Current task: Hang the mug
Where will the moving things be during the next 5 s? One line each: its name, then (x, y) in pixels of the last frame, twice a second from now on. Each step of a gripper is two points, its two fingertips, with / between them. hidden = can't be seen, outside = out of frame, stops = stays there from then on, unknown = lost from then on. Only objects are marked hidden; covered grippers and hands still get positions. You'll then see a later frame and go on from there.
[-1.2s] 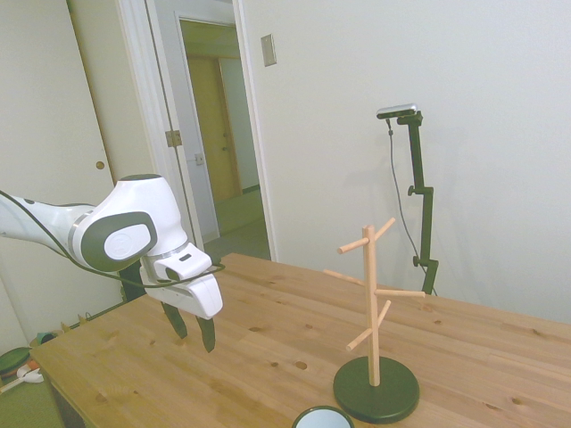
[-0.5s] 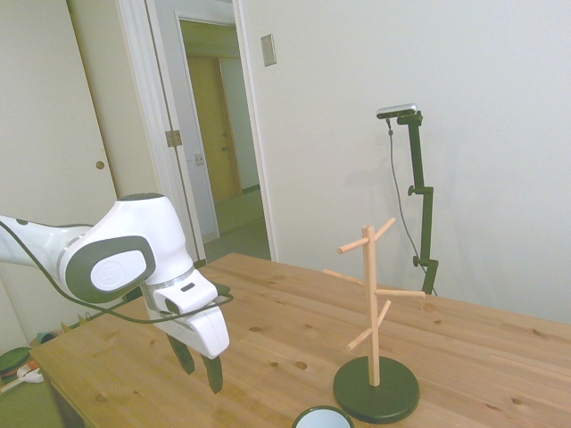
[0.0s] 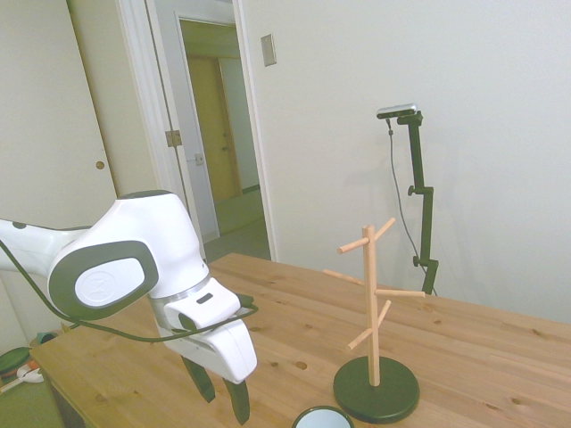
blue mug: (325, 426) (325, 426) (325, 426) (325, 426) (323, 426) (315, 425) (307, 419) (310, 398) (313, 376) (319, 358) (327, 344)
gripper: (241, 415)/(211, 396) (277, 426)/(240, 408) outside/(265, 411) (308, 426)/(268, 411) outside/(267, 415) outside/(275, 421) outside/(282, 425) (287, 413)/(287, 413) (287, 371)/(287, 371) (295, 349)/(295, 349) (304, 337)/(304, 337)

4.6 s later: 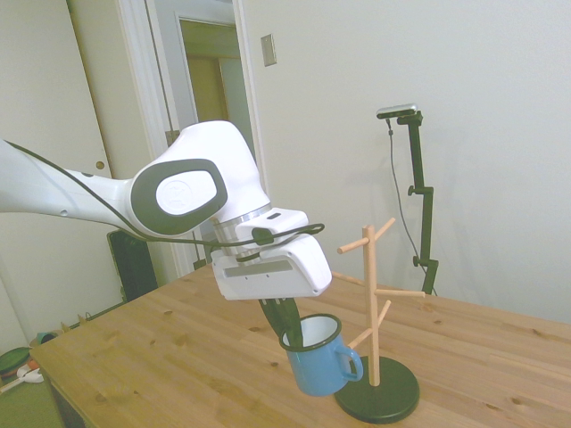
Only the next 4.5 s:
blue mug: (320, 356) (328, 341) (322, 335) (323, 340) (324, 343) (329, 341) (336, 352) (344, 362) (351, 370) (355, 367)
gripper: (297, 347)/(297, 347) (304, 334)/(304, 334) (300, 328)/(300, 328) (299, 332)/(299, 332) (301, 337)/(301, 337) (306, 332)/(306, 332) (309, 332)/(309, 332) (312, 333)/(312, 333) (317, 336)/(316, 336) (326, 340)/(305, 338)

